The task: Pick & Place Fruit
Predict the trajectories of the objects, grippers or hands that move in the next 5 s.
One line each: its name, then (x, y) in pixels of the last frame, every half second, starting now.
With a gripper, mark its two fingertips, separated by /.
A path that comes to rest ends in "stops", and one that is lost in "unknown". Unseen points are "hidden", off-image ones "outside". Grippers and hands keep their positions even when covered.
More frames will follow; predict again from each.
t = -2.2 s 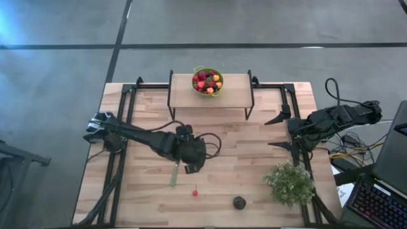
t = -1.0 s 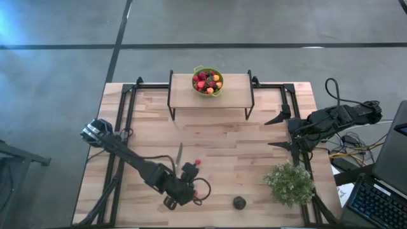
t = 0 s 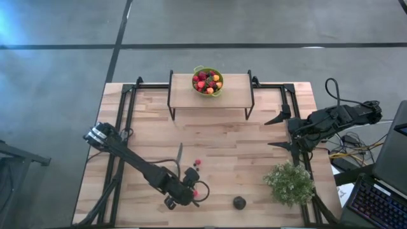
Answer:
red cherry: (195, 193) (195, 193) (195, 193) (195, 193) hidden hidden hidden hidden (203, 183) (206, 162) (208, 138)
robot's left gripper: (197, 194)/(191, 201) (199, 195)/(193, 202) (200, 193)/(195, 200) (202, 195)/(196, 202) (201, 196)/(197, 201) (201, 196)/(197, 201) (200, 196)/(197, 201) (205, 195)/(202, 200) (210, 185)/(208, 191) (212, 159)/(211, 166) (211, 133)/(211, 139)

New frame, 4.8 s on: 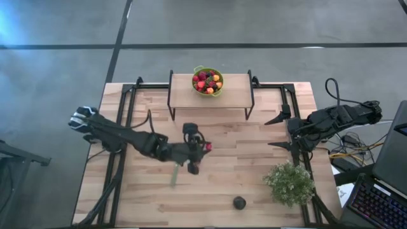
red cherry: (209, 147) (207, 126) (204, 106) (200, 90) (199, 84) (200, 84) (202, 84) (203, 84) (203, 87) stops
robot's left gripper: (211, 142)/(212, 149) (209, 120)/(211, 126) (205, 99)/(208, 104) (199, 83)/(202, 88) (200, 81)/(203, 86) (202, 79)/(205, 83) (204, 79)/(207, 83) (203, 78)/(208, 85) (207, 80)/(211, 88) (210, 91)/(213, 99) (210, 121)/(211, 130)

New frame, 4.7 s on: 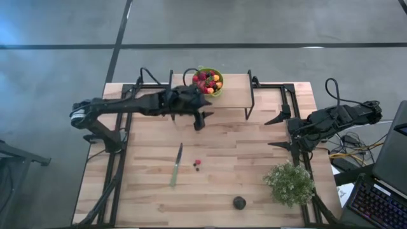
robot's left gripper: (212, 102)/(214, 111) (207, 130)/(207, 139) (200, 144)/(200, 153) (199, 153)/(198, 162) (198, 154)/(198, 163) (198, 158)/(198, 167) (200, 159)/(200, 168) (202, 160)/(202, 169) stops

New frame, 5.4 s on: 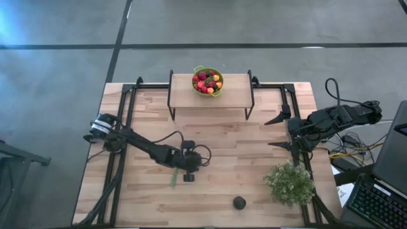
robot's left gripper: (204, 162)/(204, 167) (210, 159)/(210, 165) (219, 147)/(220, 152) (228, 131)/(229, 136) (222, 107)/(223, 112) (211, 86)/(214, 91) (205, 75)/(208, 79) (202, 73)/(205, 77) (202, 73)/(205, 78) (201, 74)/(205, 80) (205, 86)/(209, 93)

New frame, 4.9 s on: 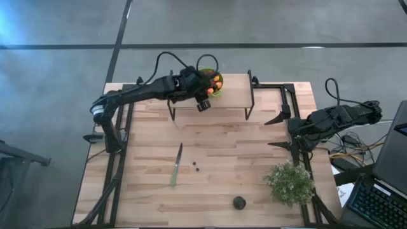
robot's left gripper: (204, 82)/(208, 90) (208, 111)/(210, 119) (204, 137)/(204, 145) (199, 152)/(199, 160) (200, 162)/(199, 170) (200, 163)/(199, 170) (200, 163)/(200, 170) (199, 164)/(199, 169) (199, 165)/(199, 168) (200, 165)/(200, 168) (207, 165)/(207, 168)

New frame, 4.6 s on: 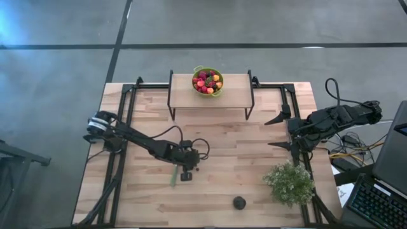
robot's left gripper: (201, 165)/(201, 168) (209, 164)/(209, 168) (222, 153)/(222, 156) (230, 133)/(230, 137) (224, 102)/(226, 105) (215, 83)/(216, 86) (207, 76)/(209, 78) (206, 76)/(208, 78) (204, 75)/(208, 81) (208, 81)/(211, 87) (209, 104)/(211, 110)

